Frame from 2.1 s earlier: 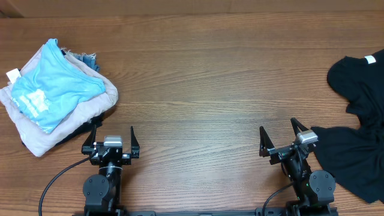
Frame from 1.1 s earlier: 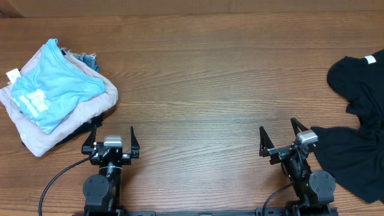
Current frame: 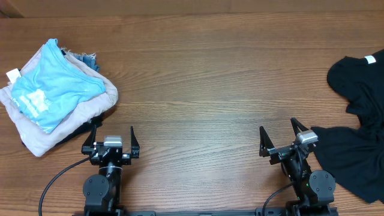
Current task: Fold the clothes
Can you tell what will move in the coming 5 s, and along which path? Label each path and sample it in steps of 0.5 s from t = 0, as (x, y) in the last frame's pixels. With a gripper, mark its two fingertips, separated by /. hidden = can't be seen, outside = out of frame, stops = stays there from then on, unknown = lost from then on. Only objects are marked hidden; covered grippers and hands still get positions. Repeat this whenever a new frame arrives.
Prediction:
robot's left gripper: (96, 127)/(130, 127) (104, 123)/(138, 128) (127, 123)/(157, 137) (128, 123)/(158, 138) (128, 123)/(158, 138) (128, 123)/(158, 138) (128, 123)/(158, 138) (126, 122)/(157, 136) (100, 103)/(135, 106) (126, 90)/(155, 94) (145, 99)/(173, 107)
robot's right gripper: (261, 128)/(291, 120) (261, 128)/(291, 120) (257, 131)/(284, 120) (256, 131)/(284, 120) (256, 131)/(284, 120) (256, 131)/(284, 120) (256, 131)/(284, 120) (256, 131)/(283, 120) (262, 112)/(288, 107) (245, 100)/(268, 103) (322, 70)/(345, 92)

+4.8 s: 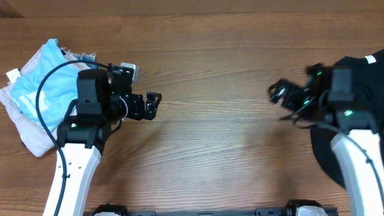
black T-shirt: (364, 127) (364, 127) (364, 127) (352, 118) (295, 113) (286, 112) (281, 112) (247, 112) (245, 111) (237, 109) (225, 106)
robot's left gripper: (131, 91)/(159, 96) (148, 92)/(176, 100) (150, 89)/(178, 98) (150, 84)/(177, 93) (116, 66)/(150, 69) (162, 82)/(184, 89) (180, 110)/(180, 110) (136, 115)/(143, 114) (154, 74)/(171, 78) (176, 74)/(190, 80) (162, 75)/(162, 75)
robot's right gripper: (272, 89)/(297, 101) (367, 75)/outside (360, 100)/(361, 102) (293, 67)/(294, 67) (196, 95)/(199, 95) (260, 73)/(276, 80) (269, 78)/(288, 87) (287, 96)/(299, 104) (301, 92)/(301, 92) (298, 65)/(311, 75) (293, 97)/(310, 111)

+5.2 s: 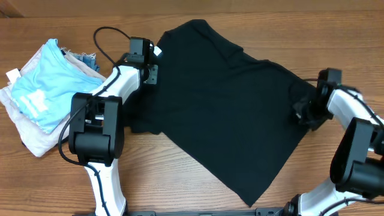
black T-shirt: (220, 104) (229, 102) (235, 100) (236, 99) (240, 93) (243, 92) (243, 92) (243, 92) (244, 95) (244, 98) (241, 99)
robot's left gripper: (146, 75)/(146, 75) (136, 76)/(152, 77) (152, 71)/(168, 74) (145, 84)/(152, 85) (148, 85)/(153, 86) (148, 85)/(159, 87) (143, 66)/(150, 67) (159, 111)/(169, 113) (167, 143)/(167, 143) (161, 146)/(161, 146) (151, 147)/(162, 147)
robot's right gripper: (293, 117)/(297, 121) (315, 95)/(315, 95) (315, 74)/(324, 86) (274, 121)/(277, 123) (307, 103)/(308, 104) (299, 116)/(310, 129) (282, 96)/(295, 105) (279, 127)/(300, 146) (272, 139)/(293, 159) (283, 166)/(283, 166) (305, 158)/(307, 162)

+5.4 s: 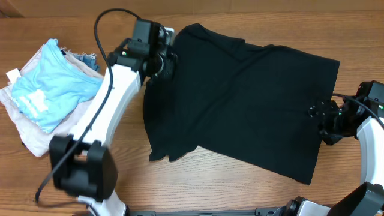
black T-shirt: (238, 101) (227, 99) (215, 98) (211, 97) (211, 97) (232, 103) (232, 103) (232, 103) (232, 103) (232, 103) (235, 99)
robot's left gripper: (161, 63)/(175, 64) (165, 60)/(176, 60) (138, 71)/(138, 71) (126, 45)/(147, 40) (128, 39)/(150, 35) (129, 45)/(148, 43) (133, 38)/(156, 38) (154, 111)/(176, 113) (176, 178)/(196, 183) (175, 178)/(178, 179) (172, 150)/(173, 150)
robot's right gripper: (304, 112)/(316, 130) (296, 108)/(309, 125) (298, 105)/(312, 122) (292, 127)/(305, 143) (294, 141)/(294, 141) (322, 117)/(333, 132) (315, 113)/(326, 131) (310, 116)/(324, 137) (310, 116)/(327, 140) (310, 116)/(327, 140) (307, 131)/(322, 154)

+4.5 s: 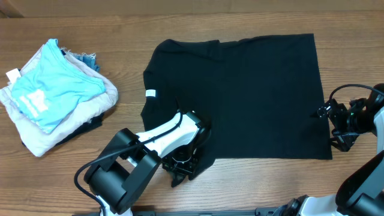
black T-shirt: (232, 103) (235, 99) (235, 99) (235, 96) (233, 87) stops
robot's left gripper: (175, 178)/(178, 179) (172, 150)/(173, 150) (173, 147)/(175, 148) (173, 148)/(173, 148) (176, 111)/(176, 112) (173, 89)/(175, 89) (172, 104)/(186, 108) (171, 104)/(181, 108) (170, 102)/(178, 107) (172, 104)/(176, 106) (175, 95)/(175, 95)
robot's right gripper: (310, 116)/(327, 140) (307, 131)/(322, 154) (314, 153)/(317, 158) (324, 143)/(324, 143) (326, 110)/(326, 110) (318, 100)/(318, 100) stops

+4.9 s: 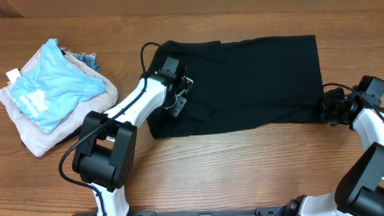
robot's left gripper: (172, 107)/(172, 107) (178, 95)/(186, 101) (181, 111)/(189, 120) (181, 111)/(181, 111) (184, 96)/(184, 96) (181, 86)/(181, 86) (172, 83)/(187, 97) (155, 101)/(172, 108) (159, 102)/(175, 105) (168, 104)/(168, 104) (153, 97)/(153, 97)
robot's right gripper: (318, 102)/(318, 102) (318, 103)/(318, 103) (318, 103)/(318, 103) (317, 104)/(317, 104) (317, 104)/(317, 104) (318, 103)/(318, 103) (323, 84)/(328, 95) (326, 108)/(334, 124) (317, 110)/(327, 124) (315, 110)/(326, 125) (304, 120)/(309, 127)

